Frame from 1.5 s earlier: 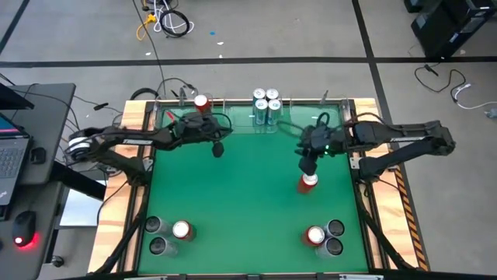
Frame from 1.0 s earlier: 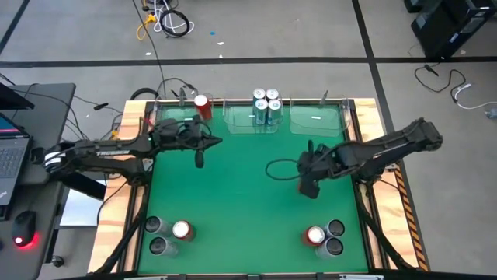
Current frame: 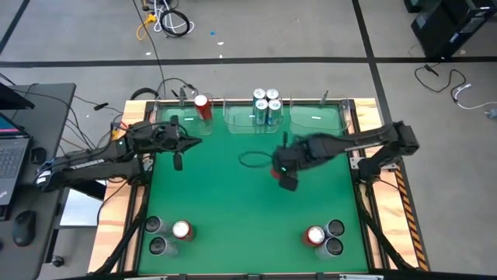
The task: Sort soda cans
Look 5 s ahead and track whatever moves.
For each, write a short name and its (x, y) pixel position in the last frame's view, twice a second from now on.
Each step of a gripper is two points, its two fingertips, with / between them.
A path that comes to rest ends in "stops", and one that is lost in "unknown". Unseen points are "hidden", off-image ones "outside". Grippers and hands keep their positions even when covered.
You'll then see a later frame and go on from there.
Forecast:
red soda can: (280, 170) (243, 143) (207, 117) (226, 141) (229, 149) stops
robot's left gripper: (202, 140)/(202, 140) (194, 136)/(194, 137) (188, 130)/(188, 131) (190, 135)/(190, 135) (194, 139)/(194, 139) (197, 139)/(197, 140) (198, 141)/(198, 142) (207, 145)/(207, 145) (216, 146)/(216, 148) (224, 136)/(226, 145) (226, 135)/(230, 149)
robot's right gripper: (283, 172)/(287, 158) (237, 142)/(239, 127) (215, 122)/(219, 107) (232, 144)/(234, 130) (234, 153)/(236, 139) (231, 155)/(234, 139) (229, 155)/(231, 138) (241, 144)/(243, 137) (249, 140)/(249, 138) (250, 149)/(250, 149) (250, 152)/(250, 152)

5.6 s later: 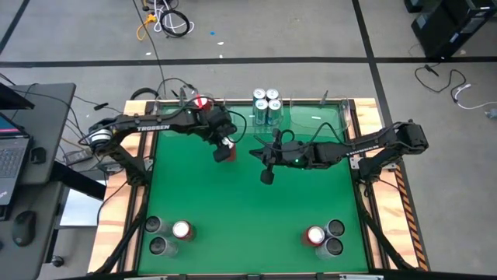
red soda can: (228, 149) (228, 149) (222, 136) (205, 107) (193, 103) (189, 103) (190, 107) stops
robot's left gripper: (225, 138)/(230, 152) (226, 140)/(229, 151) (219, 125)/(223, 135) (201, 93)/(208, 103) (177, 86)/(187, 94) (179, 97)/(189, 102) (180, 98)/(189, 103) (182, 101)/(191, 105) (181, 99)/(193, 105) (178, 91)/(189, 97) (191, 103)/(193, 105)

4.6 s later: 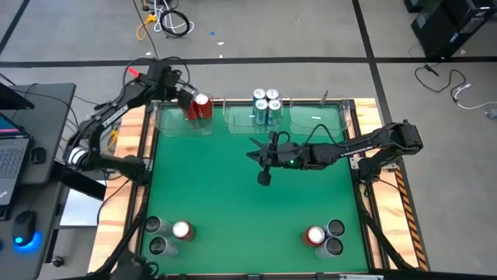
robot's left gripper: (177, 90)/(188, 95) (194, 111)/(195, 113) (206, 149)/(206, 150) (196, 188)/(196, 188) (180, 218)/(179, 220) (180, 215)/(180, 227) (180, 218)/(185, 236) (175, 213)/(182, 231) (177, 215)/(184, 232) (178, 222)/(185, 239) (182, 222)/(188, 239)

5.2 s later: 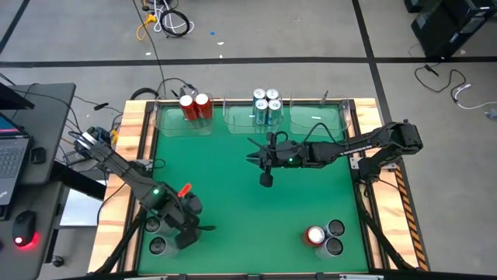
red soda can: hidden hidden hidden (191, 219) (197, 184) (197, 151) (191, 130) (192, 120) (196, 112) (202, 115) (204, 117)
robot's left gripper: (183, 219)/(190, 237) (184, 220)/(191, 239) (190, 215)/(194, 233) (191, 208)/(195, 223) (198, 172)/(203, 185) (197, 139)/(203, 151) (189, 119)/(197, 130) (191, 110)/(199, 120) (196, 102)/(204, 111) (200, 104)/(208, 113) (202, 107)/(210, 116)

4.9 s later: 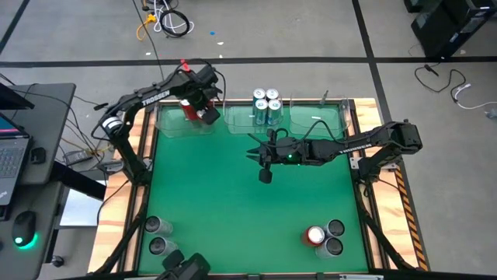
robot's left gripper: (202, 107)/(210, 116) (202, 107)/(211, 118) (203, 107)/(211, 118) (204, 103)/(212, 114) (204, 94)/(212, 106) (209, 94)/(211, 98) (198, 116)/(198, 116) (194, 122)/(194, 122) (202, 119)/(202, 119) (197, 117)/(197, 117) (204, 116)/(204, 116)

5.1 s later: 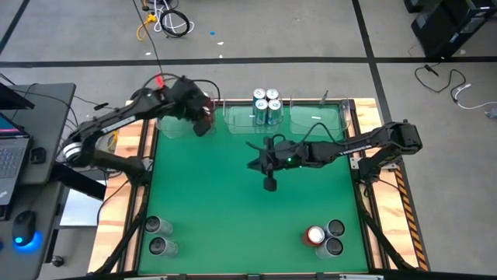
red soda can: (313, 236) (313, 236) (313, 236) (313, 236) (313, 236) hidden hidden (262, 173) (250, 165) (232, 149) (217, 130)
robot's left gripper: (207, 115)/(207, 115) (219, 134)/(219, 134) (222, 156)/(222, 156) (222, 160)/(222, 160) (222, 160)/(222, 160) (222, 160)/(222, 160) (221, 160)/(221, 160) (222, 160)/(222, 160) (213, 150)/(213, 151) (203, 147)/(203, 147) (198, 142)/(198, 142)
robot's right gripper: (248, 168)/(248, 166) (259, 190)/(259, 190) (280, 203)/(281, 200) (301, 229)/(304, 213) (309, 242)/(312, 224) (311, 249)/(313, 231) (306, 242)/(307, 227) (274, 199)/(276, 185) (254, 170)/(257, 156) (235, 152)/(238, 137) (223, 137)/(226, 122)

